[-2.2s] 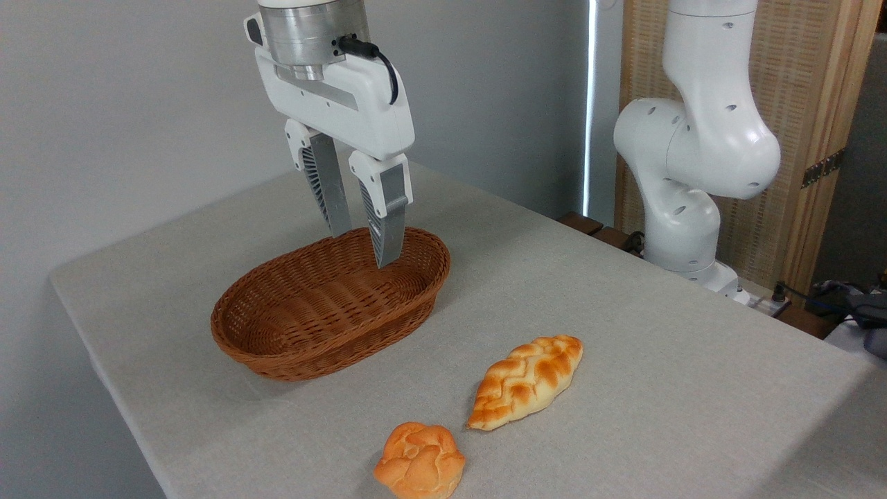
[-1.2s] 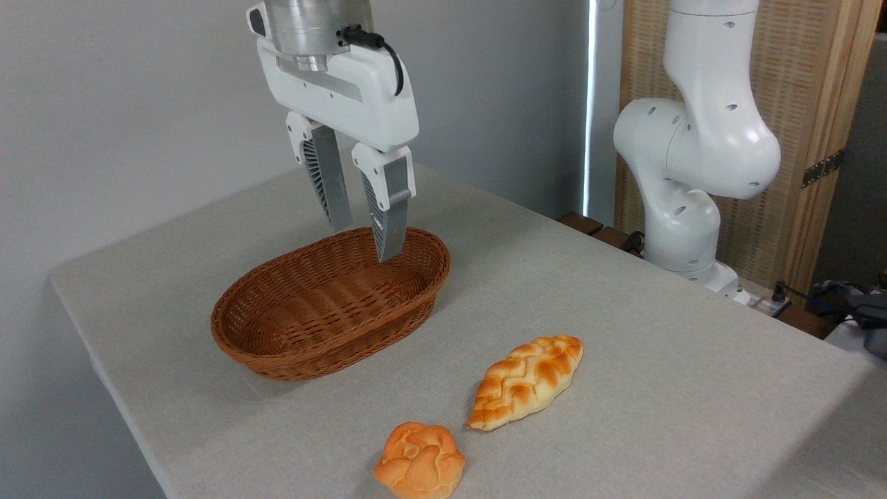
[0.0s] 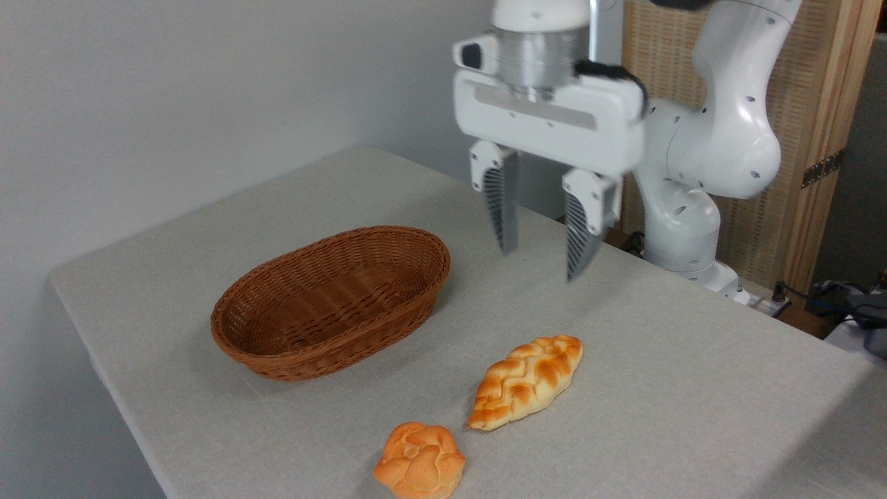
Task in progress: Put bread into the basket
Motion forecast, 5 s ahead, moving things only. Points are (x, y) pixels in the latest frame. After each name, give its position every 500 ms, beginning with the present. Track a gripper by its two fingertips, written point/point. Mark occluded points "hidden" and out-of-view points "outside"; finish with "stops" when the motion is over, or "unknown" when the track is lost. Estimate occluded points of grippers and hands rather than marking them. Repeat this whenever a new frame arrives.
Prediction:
robot gripper: (509, 251)/(572, 280) (528, 286)/(585, 318) (536, 303)/(591, 335) (544, 317)/(599, 349) (545, 330)/(600, 363) (533, 335)/(585, 368) (523, 338)/(576, 373) (518, 339)/(570, 375) (512, 341)/(565, 378) (512, 345)/(564, 382) (515, 350)/(566, 387)

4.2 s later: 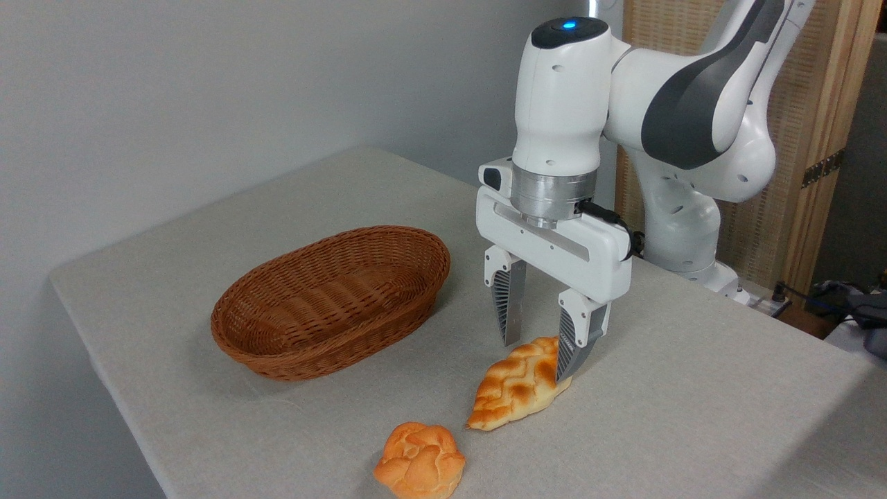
long braided bread: (527, 381) (527, 381) (527, 381) (527, 382) (527, 383) (527, 383) (506, 356) (455, 287) (367, 279) (304, 285) (302, 291)
robot gripper: (510, 342)/(563, 380) (513, 347)/(565, 384) (516, 352)/(567, 389) (518, 357)/(568, 393) (518, 360)/(565, 394) (521, 363)/(558, 390) (508, 338)/(534, 356) (462, 265)/(486, 282) (372, 259)/(392, 274) (307, 268)/(326, 282) (298, 269)/(322, 286)

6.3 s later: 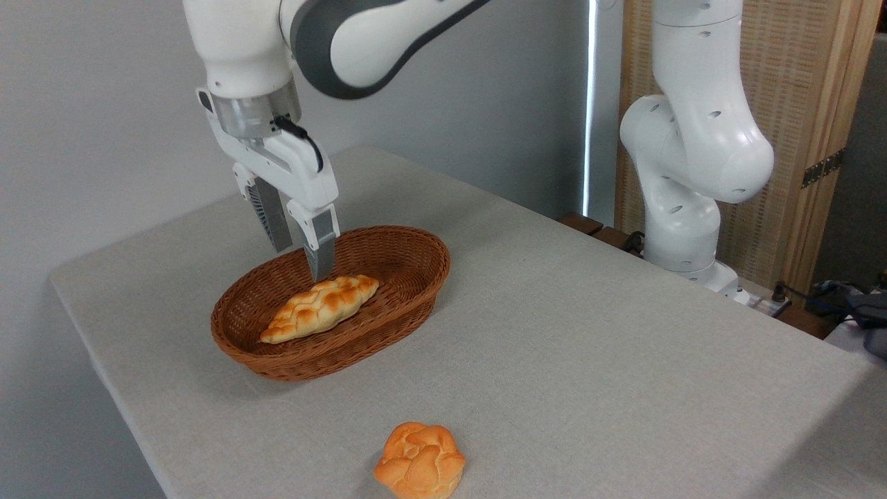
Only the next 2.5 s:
robot gripper: (283, 249)/(322, 280) (302, 240)/(351, 273) (330, 216)/(380, 249) (333, 221)/(383, 253) (336, 226)/(386, 257) (338, 230)/(388, 261)

